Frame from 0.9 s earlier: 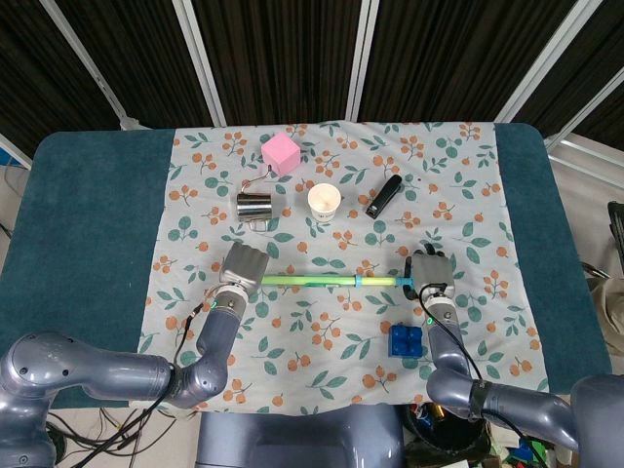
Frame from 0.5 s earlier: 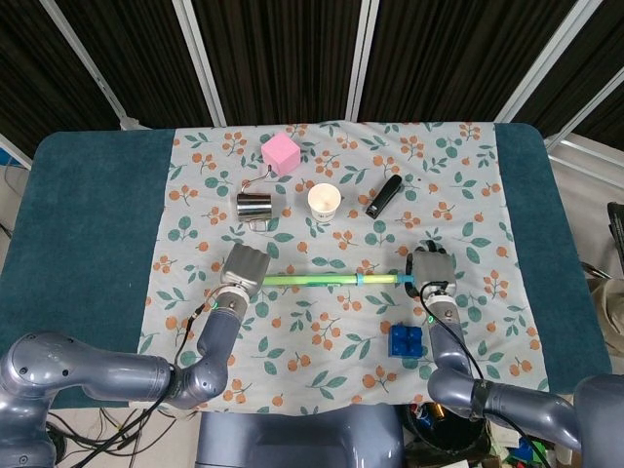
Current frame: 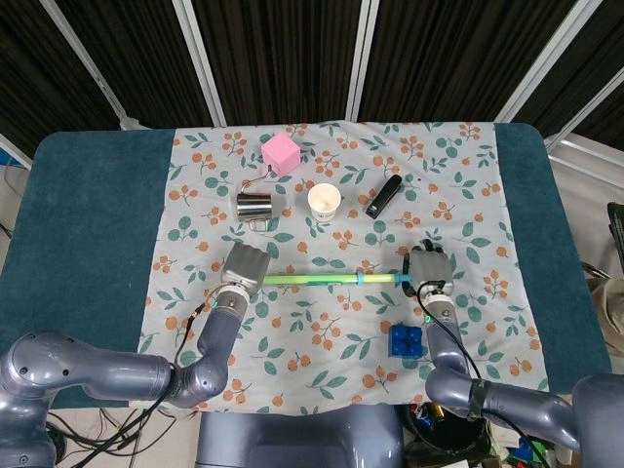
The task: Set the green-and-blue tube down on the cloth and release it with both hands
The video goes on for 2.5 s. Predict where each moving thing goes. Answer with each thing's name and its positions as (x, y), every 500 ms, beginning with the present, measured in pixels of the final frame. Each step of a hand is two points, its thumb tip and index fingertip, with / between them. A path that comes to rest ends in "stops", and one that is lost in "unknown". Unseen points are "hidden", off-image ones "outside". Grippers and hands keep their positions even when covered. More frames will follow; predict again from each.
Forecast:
green-and-blue tube: (330, 279) (330, 277) (326, 272) (324, 267) (325, 261) (329, 277)
left robot hand: (255, 285)/(260, 275) (254, 285)/(259, 275) (220, 280)/(225, 270) (193, 279)/(198, 268) (185, 274)/(190, 263) (191, 288)/(210, 229)
right robot hand: (407, 258)/(415, 250) (409, 255)/(418, 246) (429, 250)/(439, 240) (452, 243)/(463, 233) (465, 240)/(477, 231) (460, 273)/(469, 215)

